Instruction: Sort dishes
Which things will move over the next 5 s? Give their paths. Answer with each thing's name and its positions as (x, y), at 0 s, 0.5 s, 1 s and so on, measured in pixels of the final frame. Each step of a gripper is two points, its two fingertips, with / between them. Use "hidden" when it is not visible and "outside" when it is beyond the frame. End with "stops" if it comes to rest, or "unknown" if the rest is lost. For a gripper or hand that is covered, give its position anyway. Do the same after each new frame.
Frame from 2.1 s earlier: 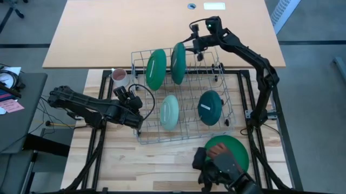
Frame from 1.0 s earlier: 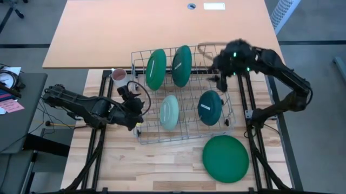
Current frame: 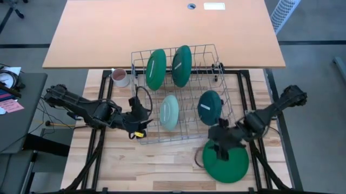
large green plate: (226, 159) (226, 159) (226, 159) (226, 159) (226, 159) (226, 159) (226, 159) (225, 158) (219, 156) (208, 174) (186, 191)
robot's left gripper: (151, 111)/(153, 119) (153, 129)/(153, 137) (151, 136)/(150, 144) (149, 147)/(147, 155) (149, 147)/(147, 155) (150, 145)/(149, 154) (150, 145)/(149, 154) (150, 145)/(149, 154) (150, 145)/(149, 154) (150, 146)/(149, 154) (149, 148)/(147, 157)
robot's right gripper: (208, 148)/(208, 139) (204, 173)/(203, 162) (202, 175)/(203, 165) (203, 180)/(205, 171) (204, 168)/(209, 162) (202, 167)/(208, 161) (202, 170)/(208, 164) (204, 171)/(208, 167) (209, 176)/(209, 175) outside outside

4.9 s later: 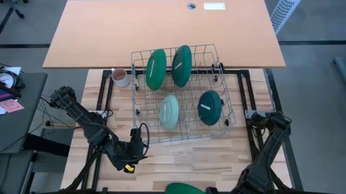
large green plate: (188, 193) (179, 184) (172, 170) (169, 148) (167, 127) (164, 118) (168, 108) (180, 91) (195, 67) (211, 42) (229, 48)
robot's left gripper: (149, 148)/(147, 157) (149, 148)/(147, 157) (142, 145)/(141, 154) (141, 144)/(140, 153) (137, 137)/(138, 146) (137, 137)/(138, 145) (137, 136)/(138, 145) (137, 136)/(138, 145) (138, 130)/(140, 139) (137, 96)/(142, 104) (134, 80)/(139, 88)
robot's right gripper: outside outside outside (193, 165)/(193, 165) (180, 151)/(180, 151) (175, 153)/(175, 153) (175, 141)/(175, 141) (180, 133)/(180, 133) (192, 112)/(192, 112) (212, 74)/(212, 74) (232, 65)/(233, 65)

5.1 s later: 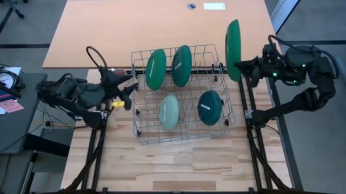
large green plate: (233, 51) (225, 57) (219, 56) (216, 46) (211, 44) (207, 48) (207, 46) (204, 45) (197, 39) (185, 34) (170, 34)
robot's left gripper: (134, 77)/(139, 84) (142, 70)/(148, 73) (159, 73)/(165, 75) (164, 74)/(169, 77) (154, 70)/(158, 74) (155, 71)/(159, 76) (157, 72)/(161, 77) (156, 69)/(162, 78) (153, 56)/(160, 64) (152, 52)/(159, 63) (140, 44)/(150, 52)
robot's right gripper: (233, 64)/(233, 64) (226, 62)/(226, 62) (223, 59)/(223, 59) (222, 44)/(222, 44) (218, 42)/(218, 42) (210, 47)/(210, 47) (211, 46)/(211, 46) (211, 46)/(211, 47) (205, 44)/(205, 44) (194, 26)/(194, 27) (183, 29)/(183, 29)

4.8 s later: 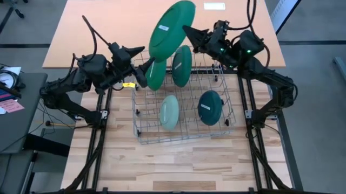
large green plate: (172, 31) (167, 43) (163, 62) (164, 85) (168, 103) (168, 104) (168, 105) (168, 103) (167, 100) (166, 98) (171, 83)
robot's left gripper: (145, 47)/(155, 58) (142, 44)/(150, 51) (141, 46)/(148, 51) (142, 56)/(144, 62) (146, 67)/(144, 73) (150, 82)/(144, 88) (154, 93)/(149, 96) (149, 95)/(147, 96) stops
robot's right gripper: (184, 26)/(184, 26) (182, 38)/(182, 38) (177, 61)/(177, 61) (178, 84)/(178, 84) (186, 103)/(186, 103) (186, 102)/(185, 102) (188, 105)/(187, 105) (187, 100)/(187, 100) (186, 97)/(183, 96) (195, 87)/(193, 87) (213, 97)/(213, 95)

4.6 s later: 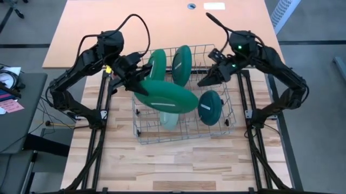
large green plate: (166, 97) (172, 79) (179, 61) (185, 43) (200, 32) (204, 34) (207, 52) (206, 47) (204, 36) (181, 34) (175, 38)
robot's left gripper: (149, 93)/(148, 94) (149, 93)/(148, 94) (160, 80)/(159, 80) (173, 51)/(173, 52) (194, 55)/(194, 56) (189, 39)/(189, 40) (188, 37)/(187, 37) (190, 41)/(189, 41) (191, 49)/(190, 50) (187, 51)/(187, 52) (182, 58)/(182, 60)
robot's right gripper: (198, 87)/(197, 87) (215, 100)/(216, 97) (214, 91)/(217, 88) (232, 72)/(235, 68) (236, 68)/(240, 64) (239, 62)/(243, 58) (238, 66)/(242, 63) (242, 68)/(245, 66) (244, 69)/(246, 67) (241, 68)/(243, 67) (230, 62)/(233, 62)

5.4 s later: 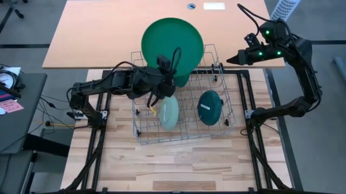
large green plate: (172, 47) (181, 59) (187, 70) (186, 70) (185, 70) (184, 69) (185, 74) (185, 70) (185, 66) (187, 69) (188, 69)
robot's left gripper: (176, 70)/(176, 71) (176, 81)/(175, 82) (175, 89)/(175, 90) (175, 90)/(175, 90) (177, 91)/(177, 91) (173, 90)/(173, 91) (173, 97)/(172, 98) (175, 85)/(174, 86) (173, 77)/(172, 77) (173, 86)/(172, 86) (172, 84)/(171, 84)
robot's right gripper: (226, 61)/(229, 61) (226, 56)/(229, 57) (228, 56)/(230, 57) (228, 56)/(230, 57) (228, 58)/(229, 57) (229, 32)/(225, 28) (188, 45)/(189, 36) (186, 39)/(187, 45) (172, 50)/(175, 56) (171, 49)/(174, 56) (173, 51)/(175, 55)

